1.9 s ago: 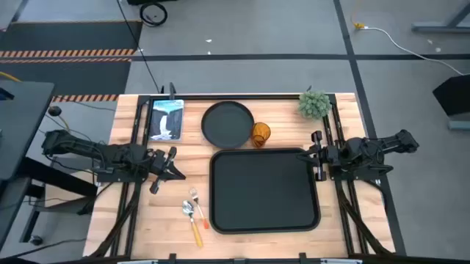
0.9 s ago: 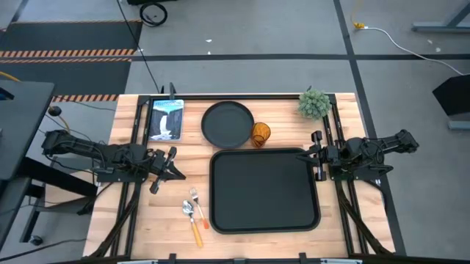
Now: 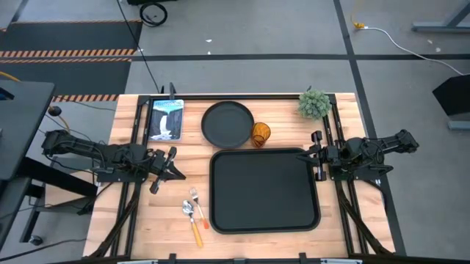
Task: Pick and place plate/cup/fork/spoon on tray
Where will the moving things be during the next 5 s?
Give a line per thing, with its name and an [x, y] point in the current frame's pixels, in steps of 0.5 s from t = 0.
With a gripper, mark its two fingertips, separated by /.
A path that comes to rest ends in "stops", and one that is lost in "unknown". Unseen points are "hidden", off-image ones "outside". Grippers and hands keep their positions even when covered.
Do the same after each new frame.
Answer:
robot's left gripper: [186, 178]/[186, 179] [186, 177]/[186, 178] [185, 166]/[184, 167] [193, 159]/[193, 160] [197, 132]/[198, 132] [215, 117]/[215, 118] [248, 125]/[248, 126] [255, 119]/[255, 120] [255, 122]/[258, 127] [255, 120]/[258, 127] [252, 124]/[255, 131]

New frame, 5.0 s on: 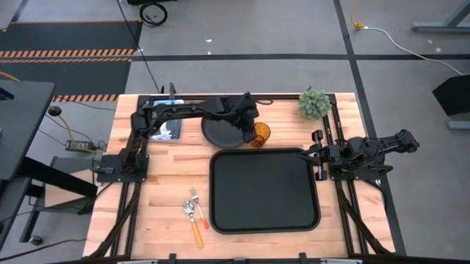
amber cup: [260, 135] [260, 135] [259, 138] [260, 147] [261, 157] [260, 167] [266, 167] [265, 167] [274, 167] [282, 167] [287, 167]
robot's left gripper: [252, 124]/[255, 131] [253, 126]/[255, 130] [254, 128]/[255, 130] [259, 126]/[259, 126] [265, 134]/[265, 135] [261, 157]/[261, 159] [268, 152]/[269, 158] [250, 150]/[250, 155] [256, 168]/[255, 173] [265, 171]/[265, 176] [277, 168]/[277, 173]

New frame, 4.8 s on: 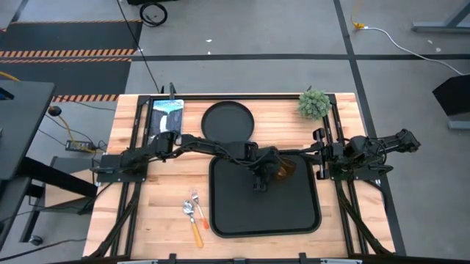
amber cup: [285, 168] [291, 166] [297, 164] stops
robot's left gripper: [273, 175]/[272, 180] [279, 171]/[278, 176] [288, 169]/[288, 174] [290, 168]/[290, 173] [286, 159]/[286, 164] [265, 144]/[265, 144] [240, 110]/[240, 110] [213, 102]/[217, 106] [210, 102]/[215, 107] [212, 106]/[215, 110] [214, 109]/[214, 109]

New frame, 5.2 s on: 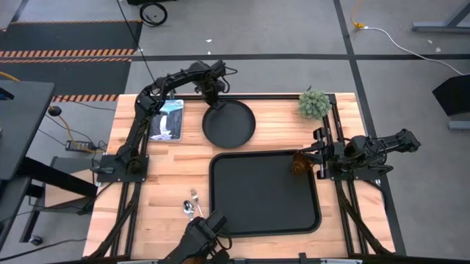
round black plate: [229, 123] [239, 142] [253, 166] [261, 186] [269, 196] [267, 197] [267, 197] [275, 200] [283, 202] [286, 202] [281, 195]
rectangular black tray: [264, 194] [264, 194] [264, 194] [264, 194] [264, 194] [264, 194] [264, 194] [264, 194] [264, 194] [264, 194] [260, 185]
robot's left gripper: [214, 106]/[214, 107] [222, 113]/[222, 113] [243, 142]/[243, 142] [258, 163]/[258, 163] [261, 167]/[262, 170] [242, 158]/[243, 163] [240, 177]/[238, 182] [250, 186]/[247, 191] [253, 188]/[251, 193] [245, 168]/[244, 172] [244, 147]/[244, 151]

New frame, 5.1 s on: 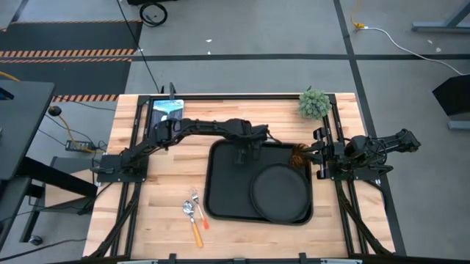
robot's left gripper: [245, 144]/[244, 149] [243, 144]/[243, 148] [236, 168]/[236, 173] [225, 188]/[227, 192] [203, 188]/[203, 188] [194, 200]/[194, 200] [197, 209]/[200, 209] [198, 208]/[203, 207] [198, 208]/[201, 208] [198, 206]/[198, 206] [197, 197]/[198, 197]

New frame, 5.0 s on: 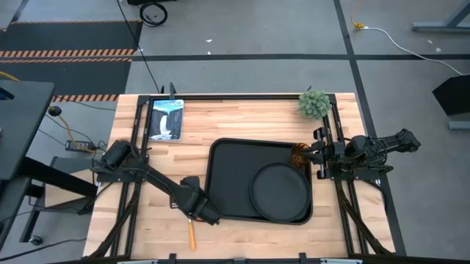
fork with orange handle: [198, 202] [214, 195] [230, 188] [239, 184] stops
robot's left gripper: [197, 197]/[198, 197] [219, 181]/[219, 181] [240, 177]/[240, 177] [240, 181]/[241, 182] [236, 181]/[240, 181] [222, 200]/[225, 201] [199, 227]/[202, 227] [188, 228]/[197, 227] [189, 230]/[196, 230] [194, 231]/[198, 231] [194, 228]/[197, 227]

